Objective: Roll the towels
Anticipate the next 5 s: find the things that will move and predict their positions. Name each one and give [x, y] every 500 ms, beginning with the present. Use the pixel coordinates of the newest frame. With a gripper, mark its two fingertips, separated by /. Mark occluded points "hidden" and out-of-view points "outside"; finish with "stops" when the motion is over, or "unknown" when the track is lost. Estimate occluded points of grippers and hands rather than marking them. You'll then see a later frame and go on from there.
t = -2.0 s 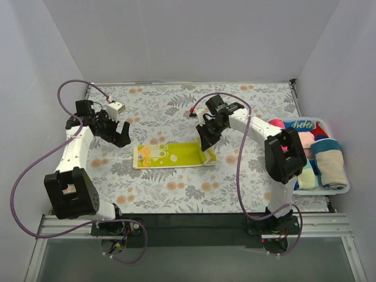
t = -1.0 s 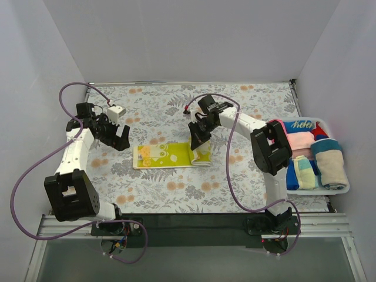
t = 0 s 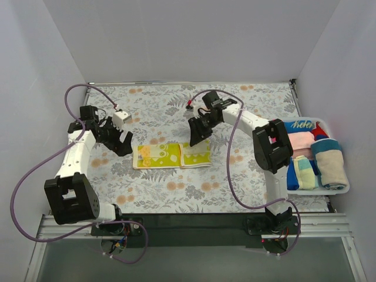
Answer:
yellow-green patterned towel: [173, 155] [172, 154] [170, 152] [170, 152] [171, 148] [174, 143] stops
robot's left gripper: [124, 148]/[138, 146] [144, 161]/[147, 160] [151, 141]/[155, 140] [153, 136]/[157, 135] [160, 140]/[163, 140] [166, 134]/[173, 133] [153, 116]/[167, 117] [147, 130]/[162, 130] stops
robot's right gripper: [191, 145]/[194, 143] [203, 149]/[203, 149] [198, 178]/[199, 177] [203, 167]/[205, 166] [197, 172]/[199, 171] [194, 175]/[196, 174] [186, 138]/[189, 136] [178, 144]/[181, 142] [178, 145]/[182, 143] [181, 147]/[181, 147] [184, 144]/[184, 144]

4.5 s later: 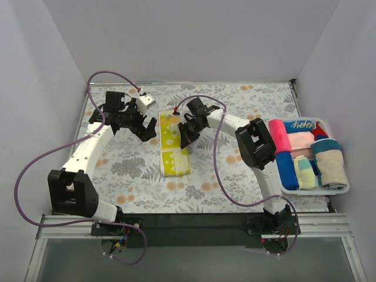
yellow-green patterned towel: [174, 143] [175, 143] [175, 143] [176, 143] [176, 144] [176, 148] [176, 163] [177, 162] [176, 158] stops
robot's left gripper: [147, 129]/[162, 130] [147, 130]/[162, 130] [149, 138]/[161, 142] [163, 180]/[167, 187] [173, 179]/[175, 184] [175, 186]/[175, 186] [174, 198]/[174, 198] [176, 185]/[176, 185] [175, 173]/[175, 173] stops
robot's right gripper: [181, 147]/[181, 147] [184, 144]/[184, 144] [184, 146]/[187, 144] [182, 142]/[184, 141] [181, 160]/[182, 159] [182, 165]/[183, 164] [182, 165]/[183, 164] [183, 165]/[184, 165] [183, 165]/[184, 165] [184, 162]/[188, 160] [184, 164]/[188, 161]

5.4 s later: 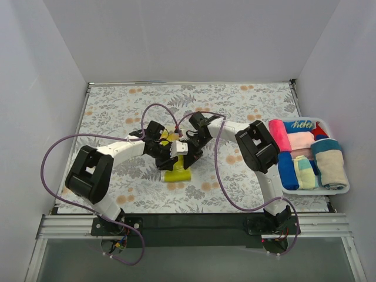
yellow-green patterned towel: [176, 156] [176, 156] [176, 156] [176, 156] [176, 160] [177, 163] [177, 164] [175, 164] [176, 165] stops
robot's left gripper: [173, 170]/[176, 172] [170, 171]/[175, 180] [171, 182]/[174, 188] [175, 184]/[175, 184] [174, 192]/[174, 192] [176, 186]/[176, 186] [175, 185]/[175, 185] [173, 183]/[174, 182] [158, 158]/[161, 158] [161, 181]/[164, 188] [174, 186]/[176, 194]
robot's right gripper: [184, 168]/[185, 168] [183, 168]/[184, 168] [183, 168]/[184, 168] [183, 170]/[185, 169] [205, 153]/[213, 146] [187, 173]/[188, 163] [179, 186]/[179, 178] [179, 184]/[179, 184] [184, 188]/[184, 187] stops

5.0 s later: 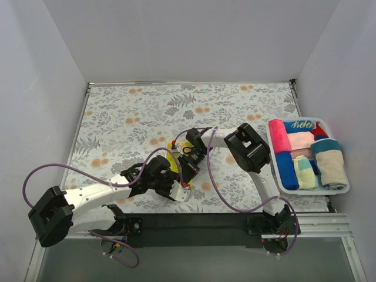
yellow-green patterned towel: [179, 166] [179, 165] [179, 164] [179, 164] [178, 164] [179, 165] [182, 169] [185, 171] [186, 171] stops
robot's left gripper: [174, 186]/[176, 194] [174, 190]/[174, 191] [175, 187]/[175, 188] [175, 183]/[176, 183] [175, 183]/[175, 182] [171, 178]/[174, 177] [152, 156]/[157, 159] [167, 184]/[170, 194] [179, 189]/[180, 194] [183, 190]/[183, 192] [185, 185]/[185, 186]
robot's right gripper: [183, 186]/[183, 186] [183, 184]/[184, 185] [199, 161]/[202, 158] [193, 173]/[195, 166] [179, 185]/[179, 174] [182, 183]/[182, 183] [186, 189]/[186, 189] [188, 190]/[188, 190] [188, 189]/[188, 189] [198, 166]/[201, 162] [213, 157]/[216, 150]

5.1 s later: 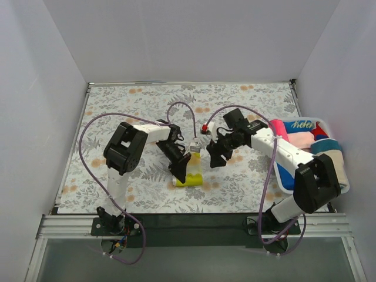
yellow-green patterned towel: [188, 169] [186, 169] [186, 171] [186, 173] [186, 175] [187, 175] [187, 176] [187, 177] [186, 179] [184, 179] [181, 180]
robot's left gripper: [185, 184]/[186, 184] [184, 183]/[185, 182] [181, 180]/[184, 178] [157, 150]/[161, 151] [150, 146]/[160, 157] [171, 181]/[173, 193] [179, 185]/[180, 195] [179, 191]/[180, 192] [180, 190]/[180, 191] [178, 189]/[179, 189] [177, 189]/[178, 188]
robot's right gripper: [210, 166]/[213, 158] [191, 183]/[192, 173] [188, 182]/[188, 181] [189, 188]/[189, 187] [190, 185]/[190, 185] [189, 186]/[189, 186] [190, 186]/[190, 186] [190, 183]/[191, 184] [203, 162]/[206, 159] [201, 173]/[204, 167] [188, 188]/[189, 178]

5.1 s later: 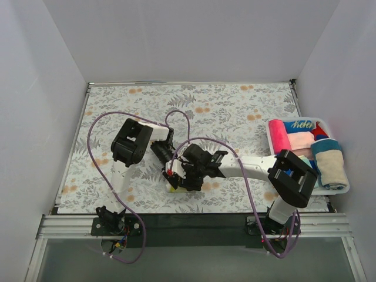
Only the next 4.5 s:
robot's left gripper: [177, 189]/[178, 188] [174, 177]/[177, 178] [157, 165]/[160, 169] [163, 184]/[165, 195] [175, 186]/[176, 195] [177, 189]/[178, 190] [178, 184]/[178, 185] [179, 183]/[179, 183] [178, 183]/[179, 183] [173, 174]/[176, 173]
robot's right gripper: [188, 189]/[188, 181] [185, 187]/[185, 187] [183, 189]/[183, 189] [183, 188]/[183, 188] [184, 187]/[184, 187] [188, 178]/[191, 180] [208, 152]/[212, 147] [195, 176]/[197, 166] [186, 182]/[186, 176] [185, 179]/[185, 179]

